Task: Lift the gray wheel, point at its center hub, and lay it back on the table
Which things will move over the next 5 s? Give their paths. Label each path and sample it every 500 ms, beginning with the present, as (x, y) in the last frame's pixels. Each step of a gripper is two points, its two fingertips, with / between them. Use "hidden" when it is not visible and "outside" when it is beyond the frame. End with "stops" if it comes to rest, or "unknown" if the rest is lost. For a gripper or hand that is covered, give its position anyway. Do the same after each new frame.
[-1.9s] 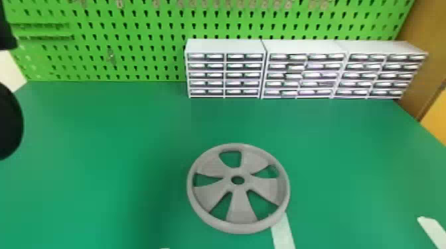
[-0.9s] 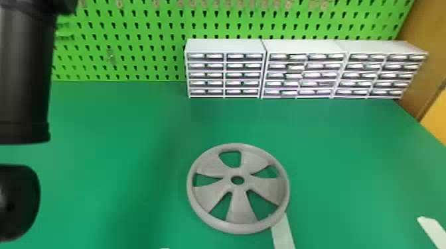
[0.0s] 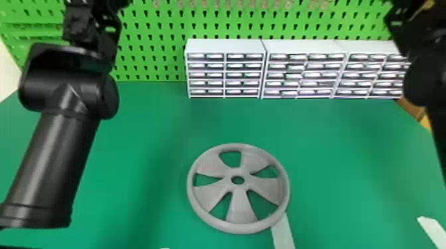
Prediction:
robot's left gripper: outside outside (138, 39)/(166, 43) (141, 81)/(166, 82) (144, 108)/(168, 109) (153, 115)/(175, 114) (158, 113)/(180, 114) (159, 110)/(181, 111) (159, 110)/(181, 111) (154, 104)/(177, 105) (146, 107)/(169, 108)
robot's right gripper: outside (333, 10)/(375, 12) (307, 59)/(343, 61) (308, 87)/(344, 87) (308, 111)/(344, 112) (304, 122)/(340, 123) (301, 118)/(337, 119) (303, 118)/(338, 118) (302, 122)/(337, 123) (302, 117)/(337, 118) (300, 116)/(335, 117)

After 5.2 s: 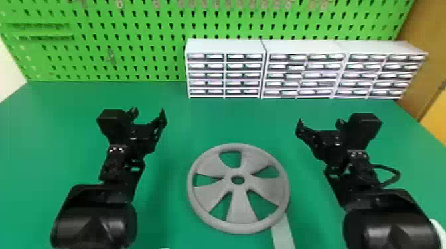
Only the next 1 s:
robot's left gripper: (140, 108)/(163, 109) (134, 107)/(158, 107) (132, 104)/(156, 104)

